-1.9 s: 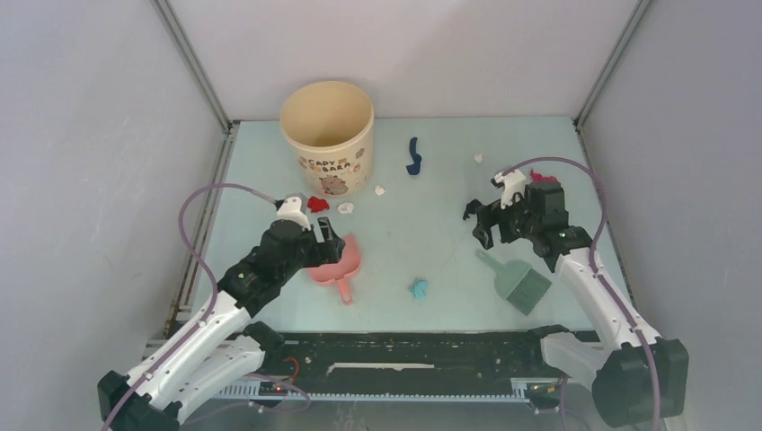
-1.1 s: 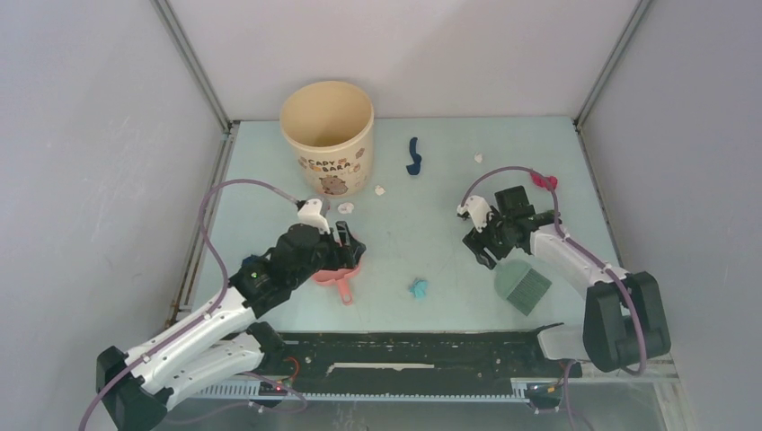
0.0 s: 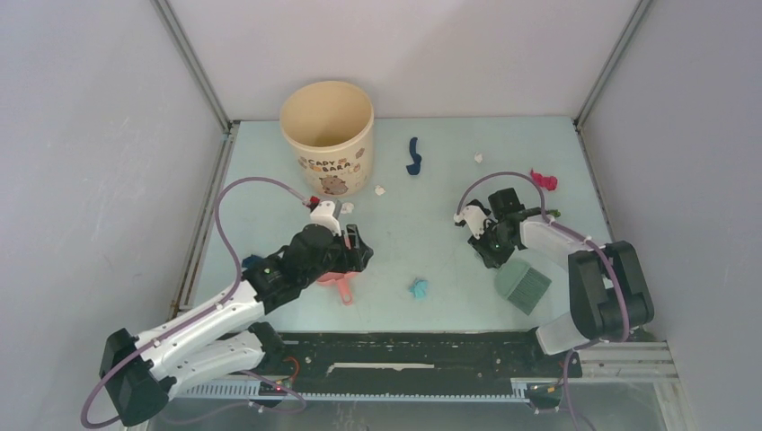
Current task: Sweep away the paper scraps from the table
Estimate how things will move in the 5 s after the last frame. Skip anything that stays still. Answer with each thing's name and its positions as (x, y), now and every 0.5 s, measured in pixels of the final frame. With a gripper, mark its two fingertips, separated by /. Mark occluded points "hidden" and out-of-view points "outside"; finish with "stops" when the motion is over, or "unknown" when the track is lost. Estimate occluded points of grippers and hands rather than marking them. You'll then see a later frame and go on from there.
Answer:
green hand brush: (518, 283) (500, 263) (482, 252) (477, 239) (443, 268) (426, 300) (425, 309) (426, 291) (438, 253) (446, 231) (449, 229)
robot's left gripper: (349, 250)/(371, 251) (374, 243)/(395, 245) (449, 227)/(471, 236) (472, 240)/(473, 241) (438, 271)/(438, 271) (418, 305)/(419, 305) (422, 305)/(422, 305) (390, 270)/(409, 283) (333, 282)/(358, 278) (332, 285)/(360, 276) (340, 292)/(354, 289)
robot's right gripper: (487, 265)/(490, 260) (477, 231)/(481, 226) (474, 216)/(478, 214) (482, 208)/(487, 207) (481, 235)/(495, 217) (468, 285)/(465, 257) (449, 283)/(448, 275) (450, 267)/(450, 267) (465, 222)/(465, 222) (470, 220)/(470, 220) (473, 220)/(473, 220)

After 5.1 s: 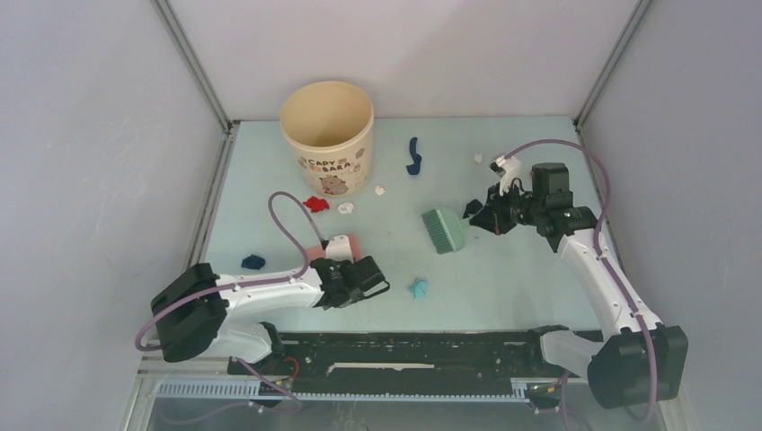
green hand brush: (449, 229) (427, 242) (351, 246) (270, 250) (264, 245) (312, 255) (402, 226) (392, 236) (419, 207) (430, 218) (405, 218)
pink dustpan: (336, 263) (323, 241) (274, 224) (248, 217) (250, 215) (251, 216) (258, 210) stops
crumpled dark blue paper scrap: (252, 262) (252, 262) hidden hidden hidden (292, 259) (384, 235) (382, 252) (412, 224) (437, 217) hidden
robot's left gripper: (342, 293)/(352, 290) (340, 282)/(347, 280) (283, 262)/(290, 258) (267, 261)/(273, 257) (269, 258)/(276, 253) (268, 260)/(275, 256) (273, 254)/(280, 251) (269, 259)/(276, 256) (264, 262)/(271, 259) (270, 259)/(277, 256) (271, 260)/(278, 257)
robot's right gripper: (473, 220)/(473, 220) (469, 221)/(469, 221) (378, 225)/(378, 225) (293, 240)/(293, 240) (274, 237)/(274, 237) (336, 239)/(336, 239) (440, 210)/(440, 210) (399, 219)/(399, 219) (420, 192)/(420, 192) (436, 199)/(436, 199) (401, 222)/(401, 222)

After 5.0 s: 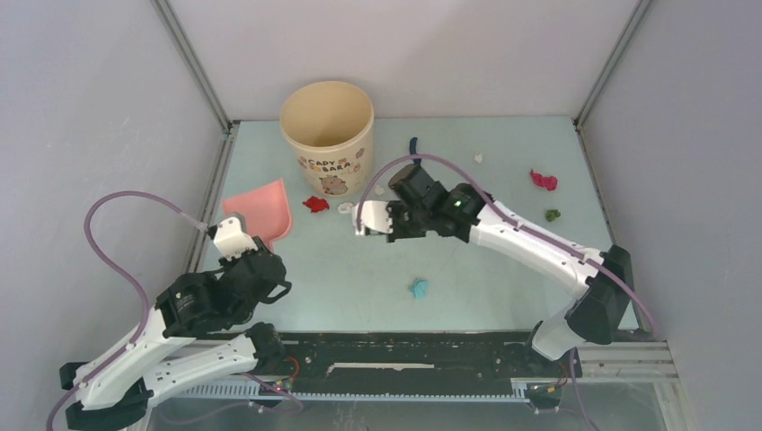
green hand brush: (405, 218) (336, 217) (308, 210) (352, 229) (410, 238) (360, 203) (352, 218) (431, 223) (462, 205) (450, 242) (450, 245)
pink dustpan: (258, 215) (243, 225) (238, 230) (245, 230) (256, 224) (260, 224) (261, 224) (275, 222) (357, 272) (392, 319) (404, 319)
red paper scrap: (316, 205) (316, 205) hidden (337, 220) (337, 220) (337, 220) hidden (412, 242) stops
round white paper scrap: (345, 208) hidden hidden hidden (345, 208) hidden hidden hidden (446, 229) (446, 229) hidden
crumpled dark blue paper scrap: hidden (437, 217) (437, 217) (437, 217) hidden hidden hidden hidden (457, 213) hidden hidden
robot's left gripper: (271, 260)/(278, 257) (259, 268)/(266, 264) (255, 271)/(262, 268) (261, 273)/(267, 269) (268, 268)/(276, 264) (271, 268)/(278, 265) (271, 268)/(278, 265) (282, 264)/(290, 261) (337, 289)/(344, 291) (361, 344)/(366, 349) (380, 337)/(385, 343)
robot's right gripper: (399, 222)/(399, 222) (331, 214)/(331, 214) (311, 213)/(311, 213) (344, 247)/(344, 247) (411, 237)/(411, 237) (359, 200)/(359, 200) (364, 221)/(364, 221) (444, 218)/(444, 218) (473, 190)/(473, 190) (460, 231)/(460, 231) (442, 256)/(442, 256)

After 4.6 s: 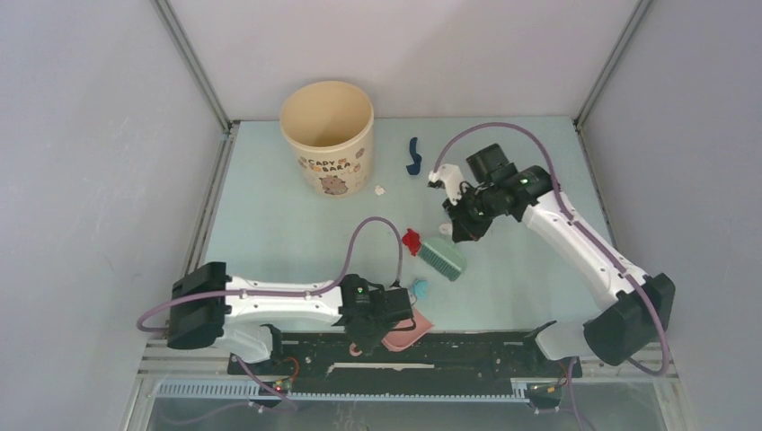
green hand brush: (444, 254) (452, 243) (459, 233) (462, 228) (459, 220) (430, 230) (404, 244) (410, 200) (396, 182) (383, 211) (378, 239)
pink dustpan: (396, 329) (406, 316) (416, 303) (413, 297) (406, 292) (395, 288) (387, 285) (370, 285) (356, 287) (354, 288) (359, 276)
red paper scrap: (412, 242) (412, 242) (412, 242) (412, 242) (412, 242) hidden hidden hidden (364, 286) hidden hidden
small white paper scrap: (380, 191) (380, 191) (380, 191) (380, 191) (380, 191) (380, 191) (380, 191) (380, 191) (380, 191) hidden (382, 249)
robot's left gripper: (362, 344)/(367, 350) (382, 334)/(387, 339) (376, 312)/(395, 328) (380, 319)/(391, 329) (383, 318)/(387, 321) (360, 320)/(365, 323) (368, 313)/(374, 315) (356, 306)/(361, 308) (339, 319)/(345, 320) (339, 319)/(345, 320) (347, 312)/(353, 313)
robot's right gripper: (456, 237)/(456, 237) (443, 257)/(443, 257) (475, 216)/(475, 216) (480, 214)/(480, 214) (472, 207)/(472, 207) (433, 200)/(433, 200) (409, 229)/(409, 229) (428, 187)/(428, 187) (393, 165)/(393, 165) (387, 199)/(387, 199) (384, 240)/(384, 240)

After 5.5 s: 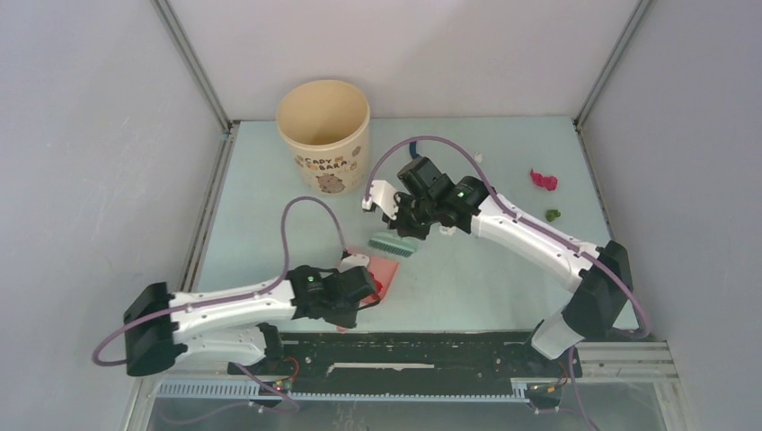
green hand brush: (394, 240) (403, 230) (387, 258) (408, 242) (456, 211) (458, 217) (457, 213) (455, 198) (447, 171) (424, 136) (406, 180)
pink dustpan: (366, 280) (363, 305) (374, 304) (390, 290) (393, 287) (388, 287) (388, 287) (389, 286) (390, 283) (379, 270) (379, 271)
red paper scrap: (371, 283) (366, 309) (377, 308) (396, 294) (401, 289) (394, 286) (395, 286) (397, 287) (399, 286) (389, 270) (388, 274)
long dark blue paper scrap: (414, 156) (414, 156) (414, 156) (414, 156) (414, 156) (414, 156) (414, 156) (414, 156) (414, 156) (412, 160) (397, 189)
robot's left gripper: (347, 319)/(352, 320) (331, 344)/(336, 346) (347, 334)/(353, 336) (363, 313)/(372, 317) (370, 291)/(391, 302) (357, 301)/(379, 313) (369, 310)/(385, 318) (370, 315)/(382, 321) (374, 312)/(381, 315) (363, 296)/(370, 297) (364, 293)/(371, 295)
robot's right gripper: (402, 230)/(402, 230) (415, 211)/(415, 211) (388, 248)/(388, 248) (416, 227)/(416, 227) (470, 198)/(470, 198) (474, 204)/(474, 204) (472, 203)/(472, 203) (467, 185)/(467, 185) (459, 151)/(459, 151) (432, 132)/(432, 132) (414, 176)/(414, 176)

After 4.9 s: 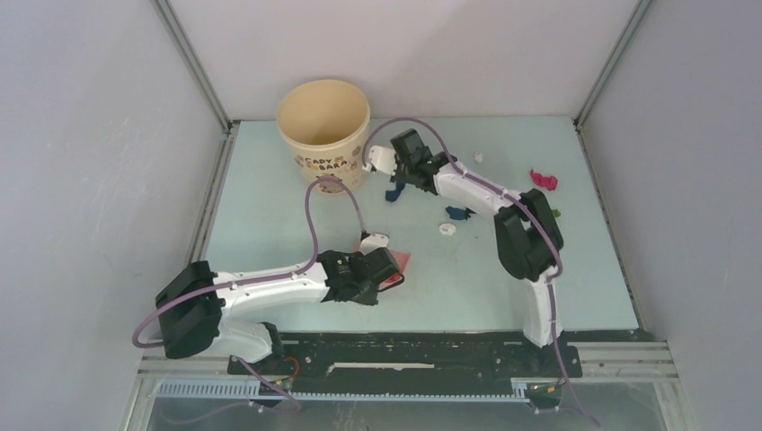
green hand brush: (406, 176) (410, 205) (401, 201) (393, 232) (414, 251) (450, 209) (475, 209) (493, 220) (461, 245) (439, 269) (438, 271)
pink dustpan: (380, 270) (376, 274) (366, 286) (369, 280) (383, 271) (394, 263) (398, 233) (404, 196) (396, 132) (362, 94) (352, 87)
red paper scrap: (388, 274) (386, 273) (376, 283) hidden hidden (405, 269) (408, 241) (411, 207) (401, 140) (369, 98) (353, 94)
long dark blue paper scrap: (398, 185) (389, 221) (383, 234) (387, 245) hidden (405, 251) (409, 221) (414, 184) (404, 116) (367, 79) (346, 80)
robot's left gripper: (364, 293)/(371, 295) (363, 297)/(369, 299) (346, 314)/(353, 316) (352, 313)/(359, 315) (363, 303)/(370, 305) (375, 293)/(381, 296) (379, 285)/(385, 288) (381, 232)/(388, 234) (378, 172)/(386, 173) (358, 126)/(365, 124) (367, 134)/(370, 129)
robot's right gripper: (417, 170)/(417, 170) (416, 208)/(416, 208) (406, 188)/(406, 188) (394, 231)/(394, 231) (414, 243)/(414, 243) (457, 196)/(457, 196) (509, 170)/(509, 170) (512, 209)/(512, 209) (484, 236)/(484, 236) (460, 252)/(460, 252) (459, 255)/(459, 255)

